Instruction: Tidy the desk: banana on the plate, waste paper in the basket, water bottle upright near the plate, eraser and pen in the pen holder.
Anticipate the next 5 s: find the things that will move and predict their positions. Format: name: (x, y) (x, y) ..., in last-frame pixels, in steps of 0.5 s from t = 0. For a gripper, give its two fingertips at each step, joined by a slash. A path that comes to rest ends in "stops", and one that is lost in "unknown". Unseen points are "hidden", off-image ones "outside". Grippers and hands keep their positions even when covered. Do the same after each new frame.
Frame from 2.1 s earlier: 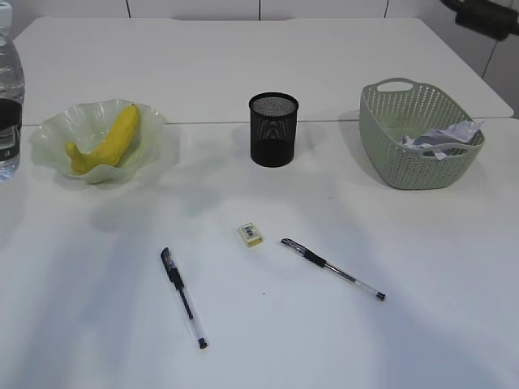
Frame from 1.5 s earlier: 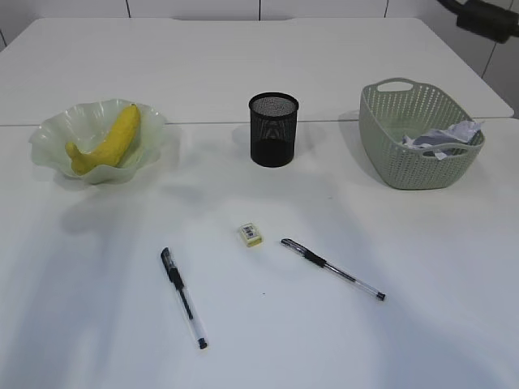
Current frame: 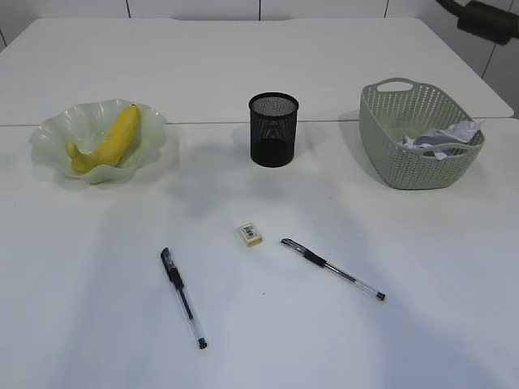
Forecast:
clear water bottle with green label: hidden hidden hidden hidden (5, 24) (23, 58) (42, 92) (80, 118) (103, 142) (81, 153) (92, 173)
robot's left gripper: outside outside outside outside outside/(22, 13) (5, 34)/(39, 36) (32, 90)/(63, 94) (80, 121)/(107, 127) (104, 144)/(128, 152) (81, 154)/(105, 160) (91, 169)/(117, 176)
robot's right gripper: outside outside outside outside outside outside outside outside (255, 5)/outside (256, 7)/outside (256, 9)/(272, 1)

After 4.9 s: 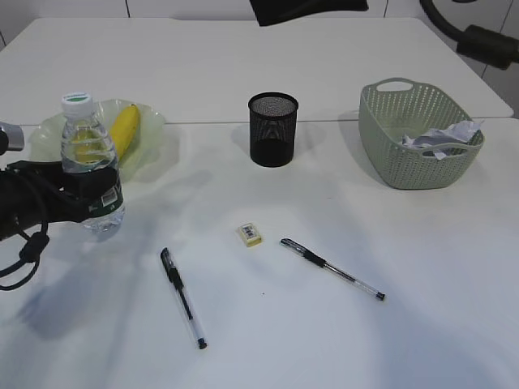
clear water bottle with green label: (92, 168) (94, 188) (94, 190) (97, 191) stops
robot's left gripper: (91, 169)/(117, 176) (94, 187)/(120, 194) (94, 189)/(119, 197) (92, 188)/(122, 197) (90, 194)/(124, 205) (78, 208)/(113, 219) (43, 220)/(83, 228) outside/(17, 169) outside outside outside
robot's right gripper: (256, 9)/(272, 0) (256, 10)/(272, 2) (256, 13)/(271, 5) (257, 13)/(271, 5) (257, 14)/(271, 6) (257, 15)/(271, 7) (259, 19)/(273, 10) (267, 33)/(280, 20) (284, 56)/(295, 37) (311, 67)/(320, 41) (332, 84)/(339, 54)

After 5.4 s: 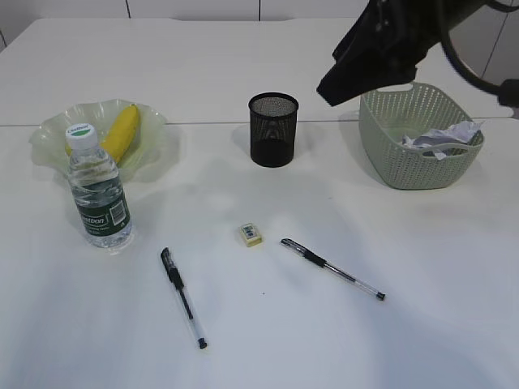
robot's right gripper: (322, 99)/(332, 68) (264, 134)/(287, 110) (243, 166)/(274, 147) (239, 195)/(272, 180) (226, 217)/(260, 204) (224, 227)/(256, 215) (224, 236)/(255, 224) (227, 244)/(258, 232) (232, 243)/(255, 234) (241, 246)/(260, 237) (236, 243)/(254, 236)

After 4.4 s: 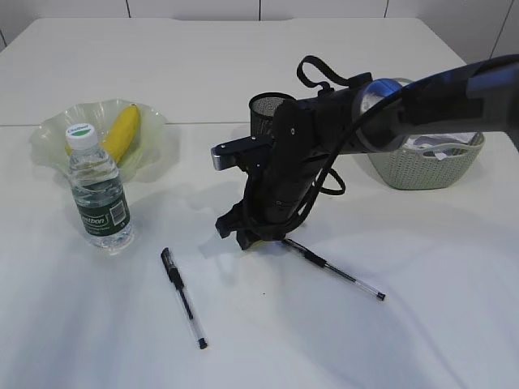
robot's right gripper: (240, 246)/(260, 236) (239, 244)/(257, 236) (234, 242)/(252, 235) (233, 240)/(250, 234) (235, 242)/(250, 236) (239, 226)/(254, 219) (240, 225)/(255, 218) (236, 236)/(257, 227) (235, 244)/(256, 235) (239, 243)/(253, 236) (242, 245)/(255, 238)

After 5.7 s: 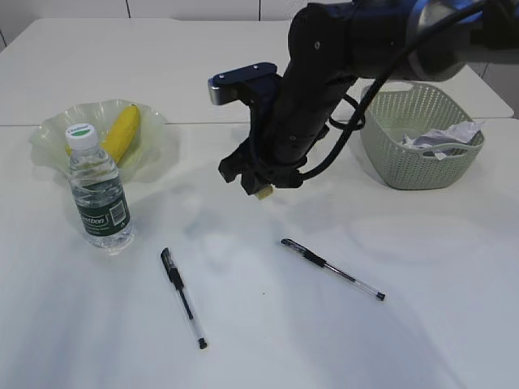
small yellow eraser: (262, 189) (274, 153) (285, 117) (286, 93) (285, 84) (283, 88) (277, 96) hidden hidden hidden hidden
robot's right gripper: (246, 190)/(260, 183) (248, 151)/(262, 143) (270, 116)/(285, 109) (271, 91)/(286, 85) (273, 80)/(287, 75) (271, 82)/(285, 76) (265, 90)/(278, 85) (257, 94)/(270, 89) (269, 101)/(281, 97) (270, 102)/(282, 98) (269, 106)/(281, 102)

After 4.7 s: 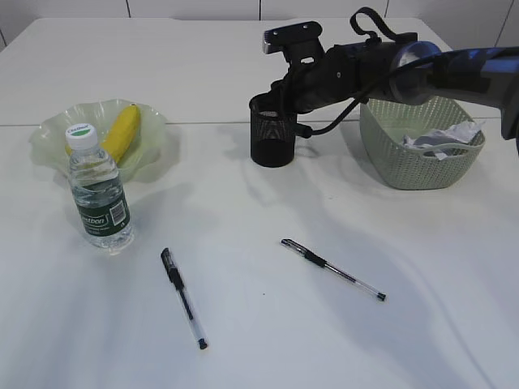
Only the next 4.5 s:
robot's right gripper: (270, 104)/(283, 100) (268, 106)/(281, 102) (267, 107)/(281, 102) (267, 111)/(282, 106) (270, 98)/(286, 91) (272, 91)/(288, 85) (279, 73)/(296, 67) (298, 89)/(314, 81) (310, 129)/(325, 120) (322, 188)/(337, 180)

